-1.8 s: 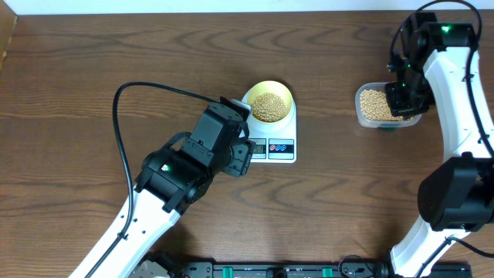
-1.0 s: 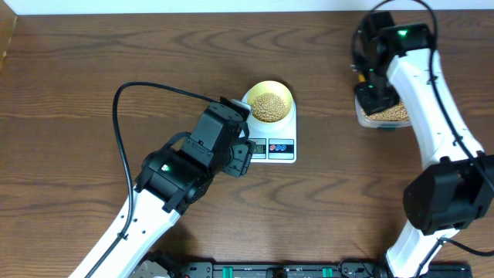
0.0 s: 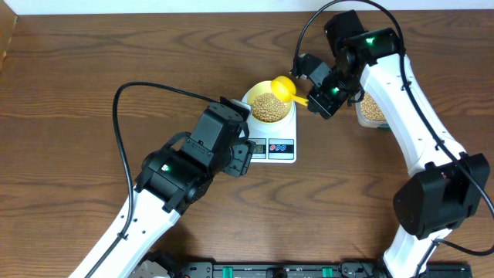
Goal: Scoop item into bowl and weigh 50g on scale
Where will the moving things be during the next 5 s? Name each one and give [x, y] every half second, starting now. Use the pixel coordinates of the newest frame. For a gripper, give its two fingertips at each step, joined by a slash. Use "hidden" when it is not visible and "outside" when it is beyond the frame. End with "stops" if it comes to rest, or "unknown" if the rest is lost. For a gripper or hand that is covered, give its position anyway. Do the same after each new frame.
yellow measuring scoop: [288, 92] [276, 93] [275, 96] [277, 100] [277, 101] [275, 103] stops
robot's right gripper: [311, 108]/[311, 108] [299, 109]/[299, 109] [301, 111]/[301, 111] [299, 113]/[299, 113] [299, 114]/[299, 114] [297, 116]/[297, 116] [295, 117]/[295, 117] stops

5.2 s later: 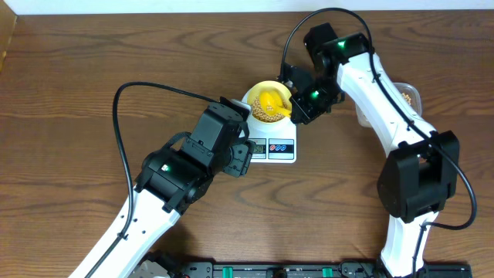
yellow measuring scoop: [273, 104] [277, 95] [288, 66] [334, 54] [385, 60] [398, 72] [395, 93] [399, 100] [401, 103] hidden [391, 112]
robot's right gripper: [294, 120]/[294, 120] [297, 111]/[297, 111] [307, 86]/[307, 86] [356, 77]/[356, 77] [403, 84]/[403, 84] [408, 96]/[408, 96] [409, 114]/[409, 114] [408, 118]/[408, 118] [411, 118]/[411, 118] [402, 115]/[402, 115] [396, 135]/[396, 135]

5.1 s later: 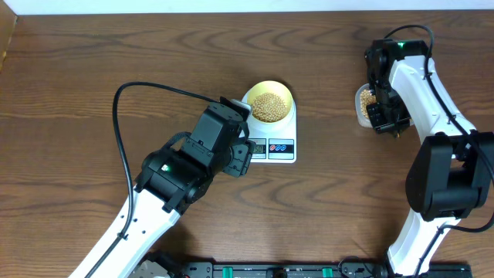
robot's right gripper: [394, 135]/[397, 134] [366, 127]/[406, 118] [367, 103]/[413, 95] [384, 123]/[437, 117] [400, 161]/[447, 176] [387, 167]/[431, 177] [381, 169]/[425, 177] [363, 173]/[404, 171] stops

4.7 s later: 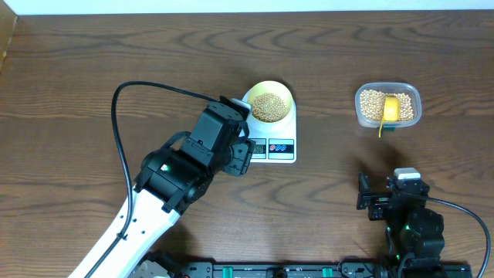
robot's left gripper: [224, 131]/[251, 143] [225, 131]/[251, 143] [197, 117]/[228, 126] [129, 123]/[164, 123] [132, 141]/[162, 139] [139, 152]/[167, 150] [145, 156]/[172, 154] [153, 155]/[180, 156] stops

